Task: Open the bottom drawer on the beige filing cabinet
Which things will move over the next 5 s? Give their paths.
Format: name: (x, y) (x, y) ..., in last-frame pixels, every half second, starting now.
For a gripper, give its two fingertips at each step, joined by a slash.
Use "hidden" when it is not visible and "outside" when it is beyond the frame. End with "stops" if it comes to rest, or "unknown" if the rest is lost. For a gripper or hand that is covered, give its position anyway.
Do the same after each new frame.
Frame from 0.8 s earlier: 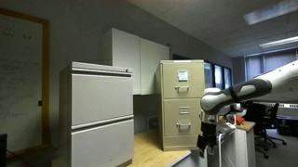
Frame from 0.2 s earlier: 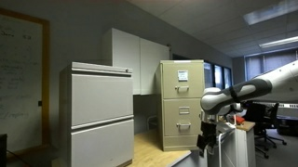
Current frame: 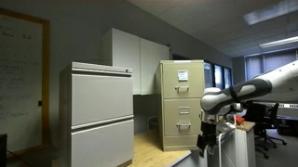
gripper: (210, 152)/(202, 155) (202, 149)/(192, 150) (189, 138)/(178, 133) (186, 129)/(177, 121) (187, 129)/(180, 121) (190, 133)/(183, 125) (188, 131)/(183, 127) (185, 129)/(183, 128) (186, 129)/(184, 128) (186, 130)/(185, 129) (189, 134)/(187, 133)

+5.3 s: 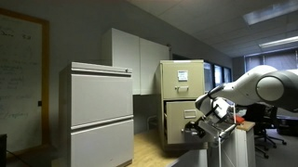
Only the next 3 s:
beige filing cabinet drawer: (189, 122) (192, 125) (196, 128) (198, 130) stops
gripper: (191, 136)/(189, 135) (195, 141)/(193, 140) (200, 147)/(197, 145) (205, 151)/(198, 145) (209, 151)/(198, 143) (212, 148)/(199, 142) (216, 129)/(203, 124)

